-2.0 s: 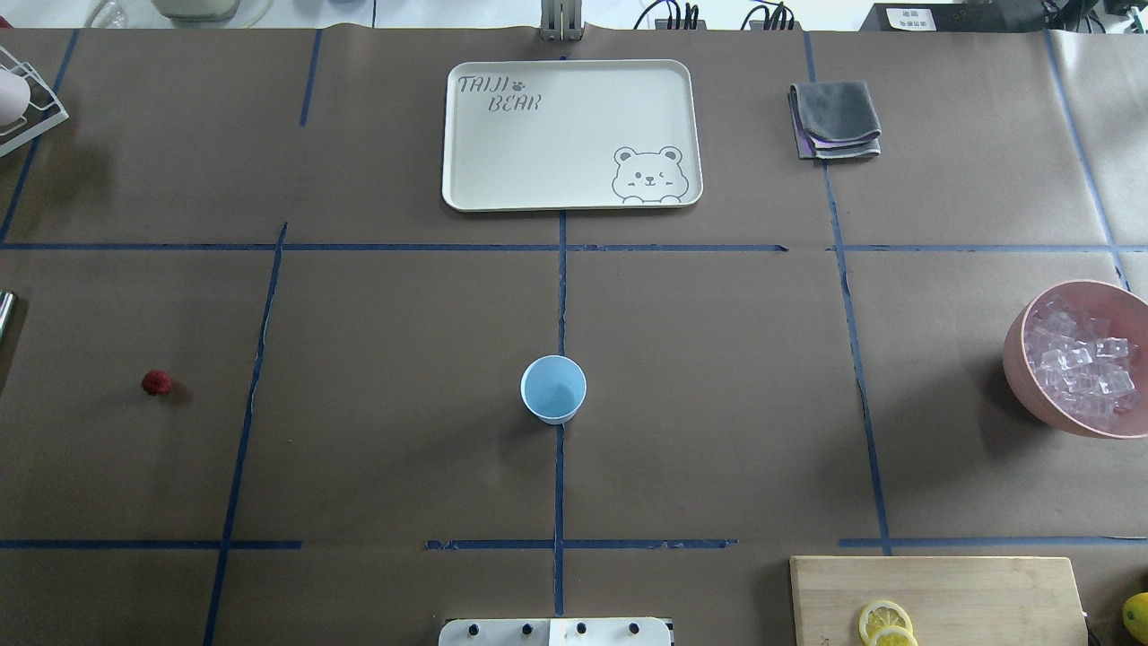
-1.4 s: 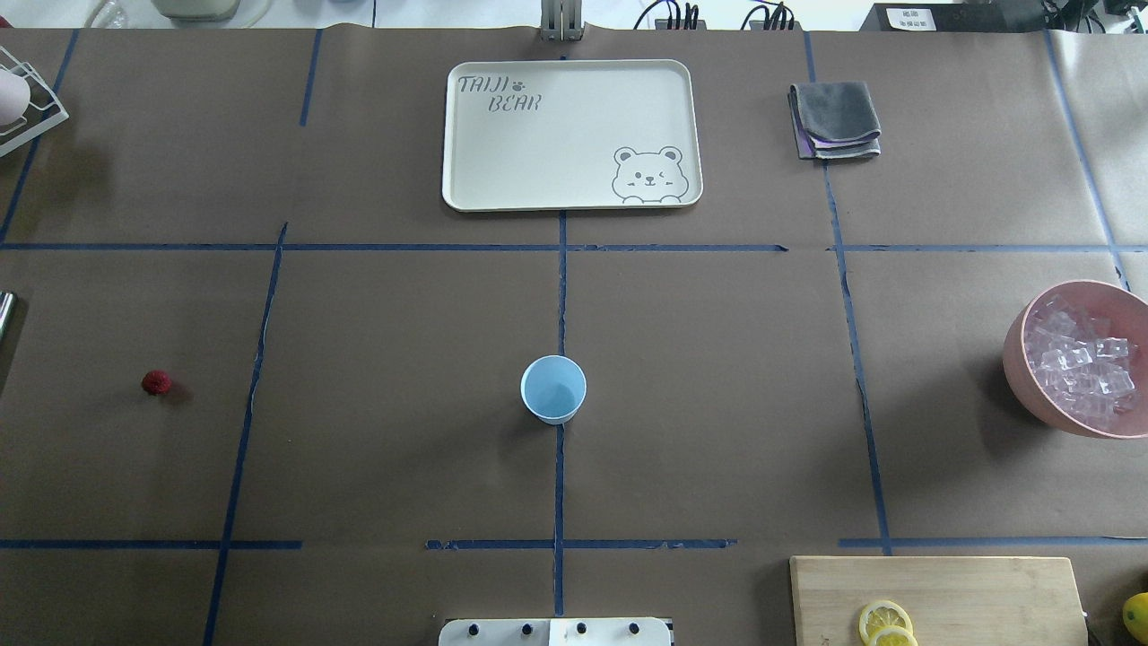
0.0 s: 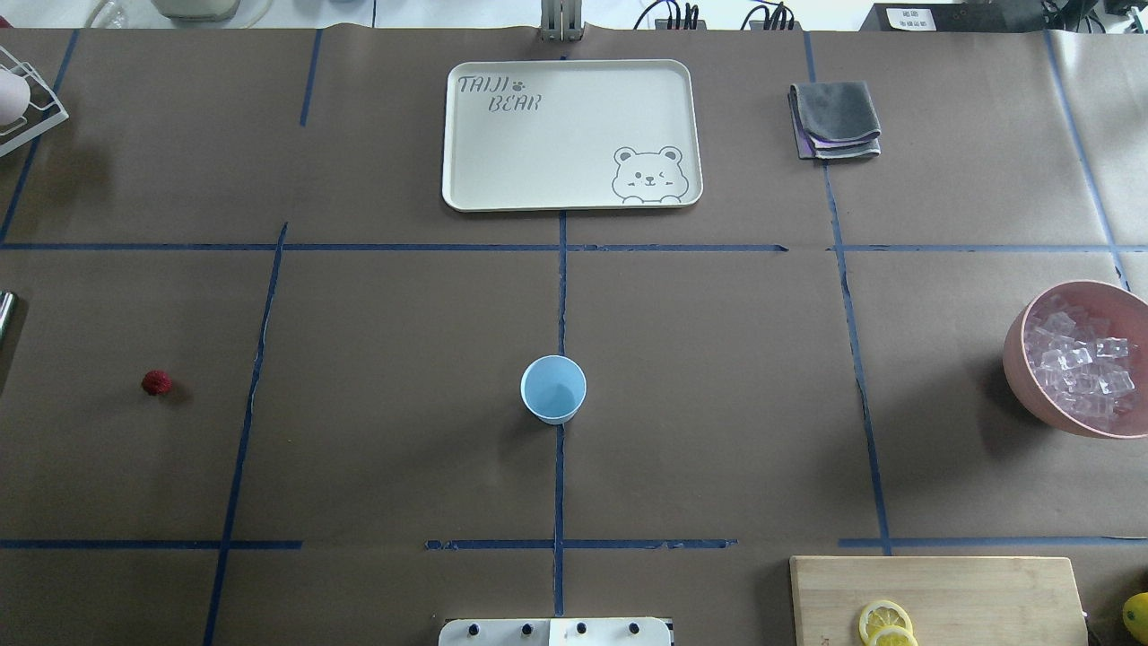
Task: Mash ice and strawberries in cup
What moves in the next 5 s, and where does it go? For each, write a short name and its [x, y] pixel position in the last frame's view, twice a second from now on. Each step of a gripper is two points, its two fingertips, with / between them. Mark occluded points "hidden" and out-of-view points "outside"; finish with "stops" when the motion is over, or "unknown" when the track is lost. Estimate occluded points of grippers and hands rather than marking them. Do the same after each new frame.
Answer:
robot's right gripper: outside outside [1126, 313]/outside [1111, 327]/outside [1098, 328]/[1142, 323] [1098, 336]/[1139, 331] [1093, 343]/[1133, 338] [1097, 347]/[1135, 342] [1095, 348]/[1133, 344] [1091, 350]/[1128, 345] [1093, 351]/[1123, 348]

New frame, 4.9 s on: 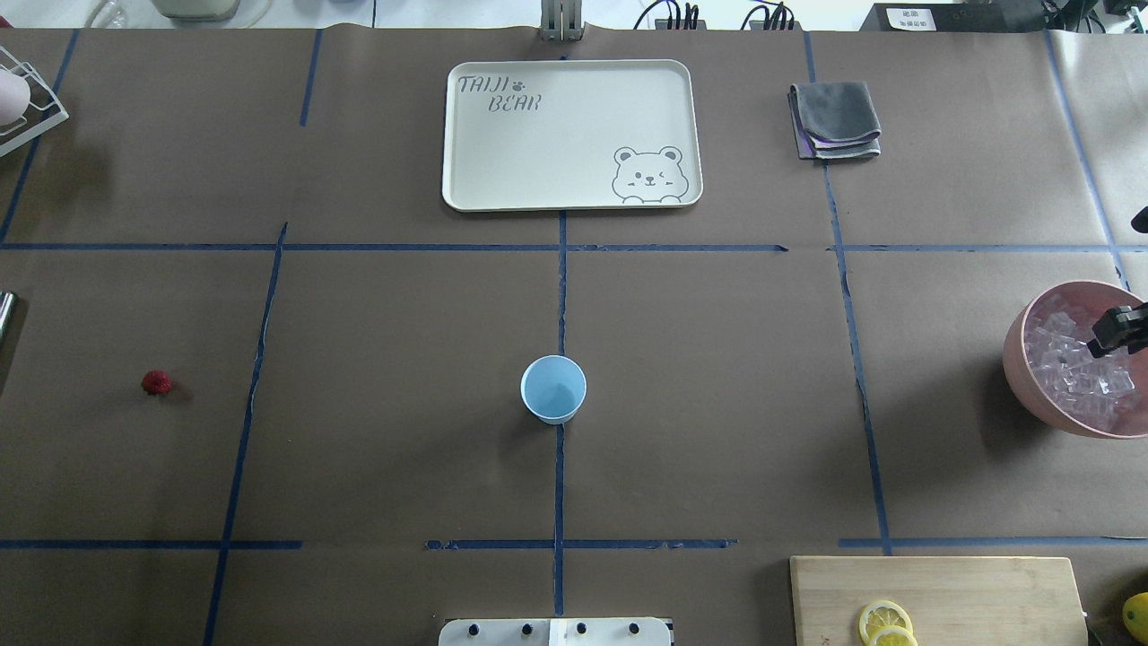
clear ice cube: [1112, 352] [1124, 341] [1122, 294] [1028, 241] [857, 210] hidden hidden hidden hidden [549, 398] [549, 398]
robot's right gripper: [1092, 351]/[1125, 347] [1103, 349]/[1122, 346] [1128, 299]/outside [1039, 210]/[1059, 207] [816, 221]/[837, 220] [630, 343]/[652, 343] [542, 388]/[564, 388] [541, 387]/[563, 386] [539, 384]/[563, 383] [511, 378]/[584, 377] [564, 310]/[643, 311]

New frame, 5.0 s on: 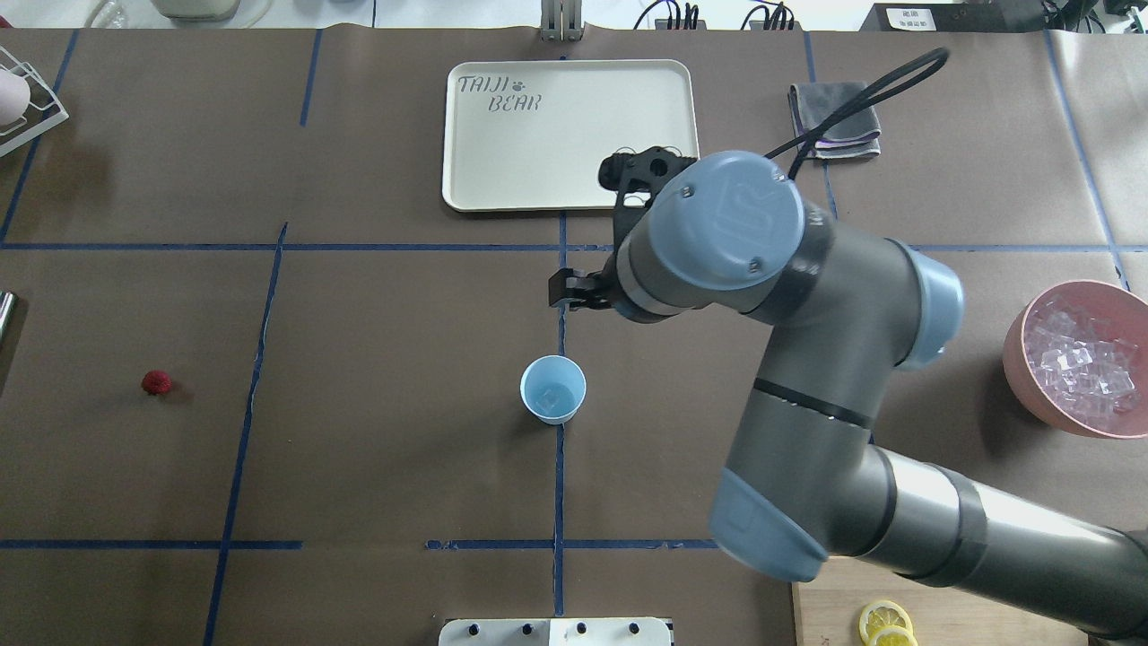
robot's right gripper: [577, 302]/[656, 304] [733, 272]/[813, 264] [914, 268]/[997, 261] [1024, 308]/[1106, 301] [1069, 330]/[1141, 316] [1074, 345]/[1138, 332] [1068, 350]/[1115, 334] [1058, 348]/[1102, 334] [1056, 357]/[1097, 345] [1056, 364]/[1096, 353] [1049, 370]/[1087, 360]

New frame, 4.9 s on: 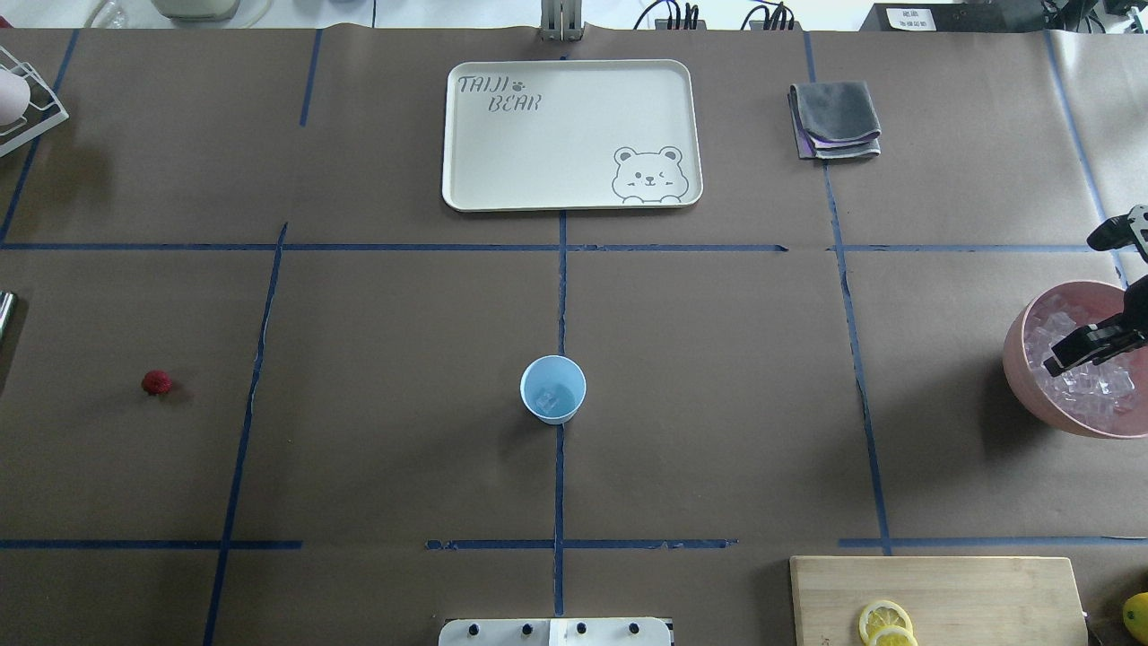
clear ice cube: [1074, 366] [1074, 366] [1074, 366] [1075, 366] [1077, 366] [1086, 362] [1086, 341] [1017, 310] [841, 306] hidden hidden
robot's right gripper: [1050, 369]/[1089, 358] [1048, 372]/[1087, 361] [1050, 372]/[1088, 362] [1052, 373]/[1088, 362] [1054, 370]/[1082, 361] [1063, 366]/[1080, 361] [1078, 341]/[1095, 335] [1018, 295]/[1034, 289] [851, 277]/[871, 272] [675, 345]/[697, 342] [586, 381]/[608, 378]

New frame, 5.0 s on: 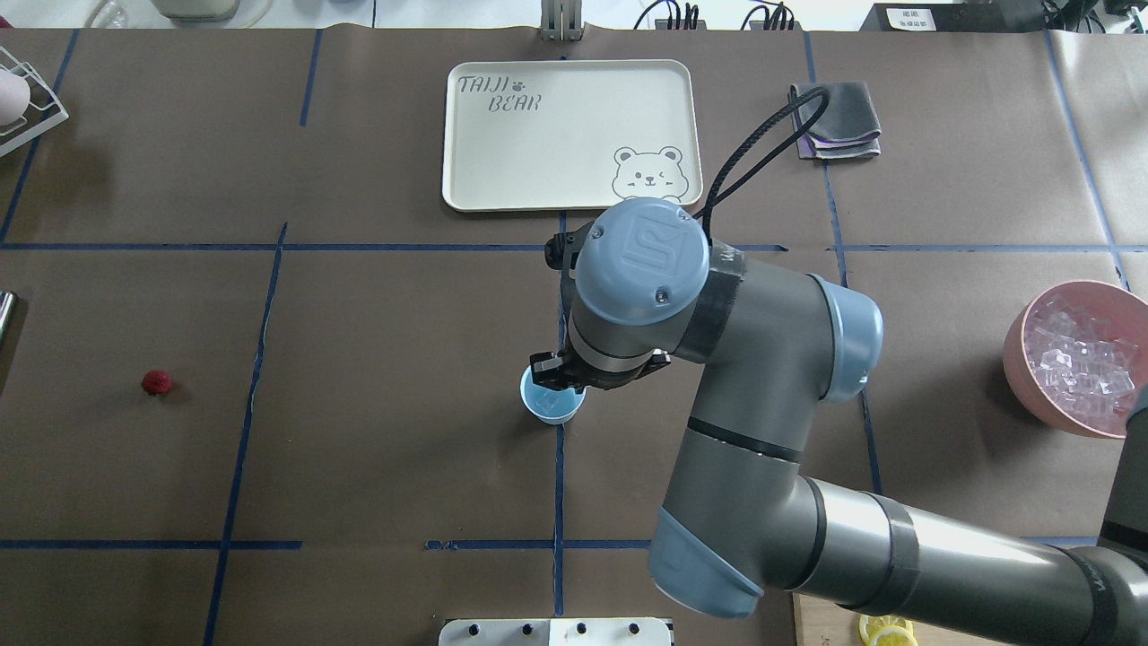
robot's right gripper: [581, 382]/[603, 379] [537, 377]/[559, 374] [533, 379]/[565, 375] [523, 378]/[599, 367] [642, 324]/[726, 317] [814, 306]/[901, 298] [960, 300]/[1048, 293] [1037, 336]/[1118, 331] [1063, 360]/[1137, 351] [1075, 375]/[1146, 362] [1082, 383]/[1146, 369]

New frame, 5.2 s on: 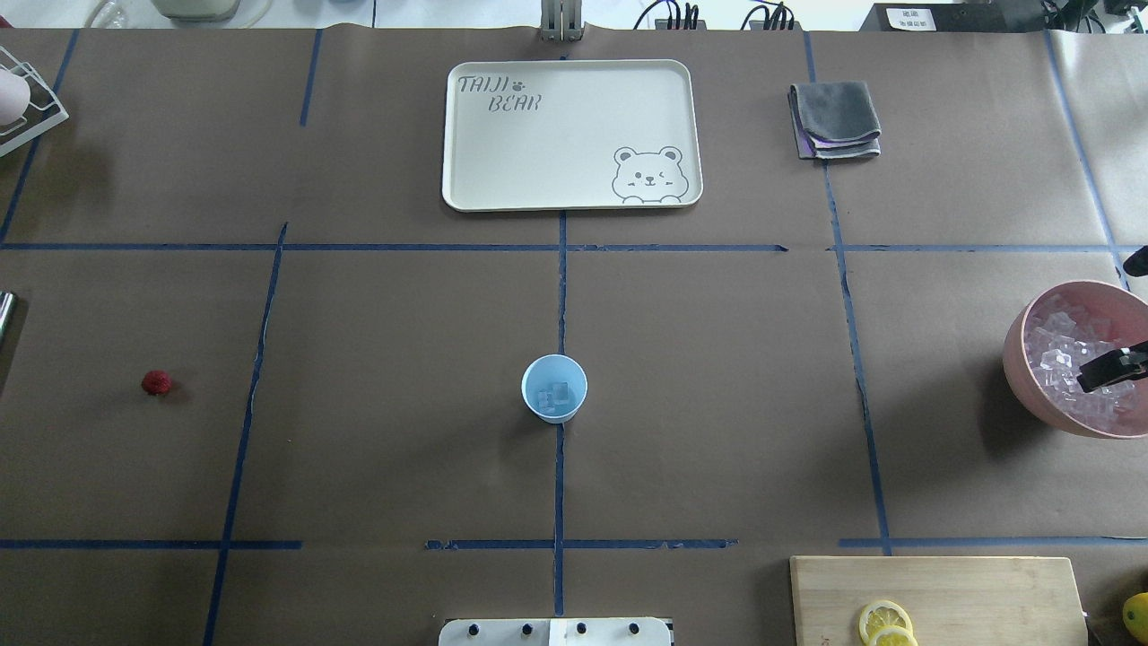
clear ice cube: [1116, 382] [1116, 382] [1116, 382] [1116, 382] [1112, 357] [992, 335] [767, 330] [605, 353] [559, 379] [556, 387] [557, 390]
robot's right gripper: [1084, 384]/[1144, 370] [1086, 386]/[1140, 374] [1090, 389]/[1138, 378] [1097, 385]/[1122, 380] [1100, 367]/[1120, 363] [1002, 285]/[1022, 281] [737, 300]/[758, 298] [584, 353]/[606, 351] [547, 375]/[568, 374] [541, 379]/[569, 377] [517, 376]/[589, 372]

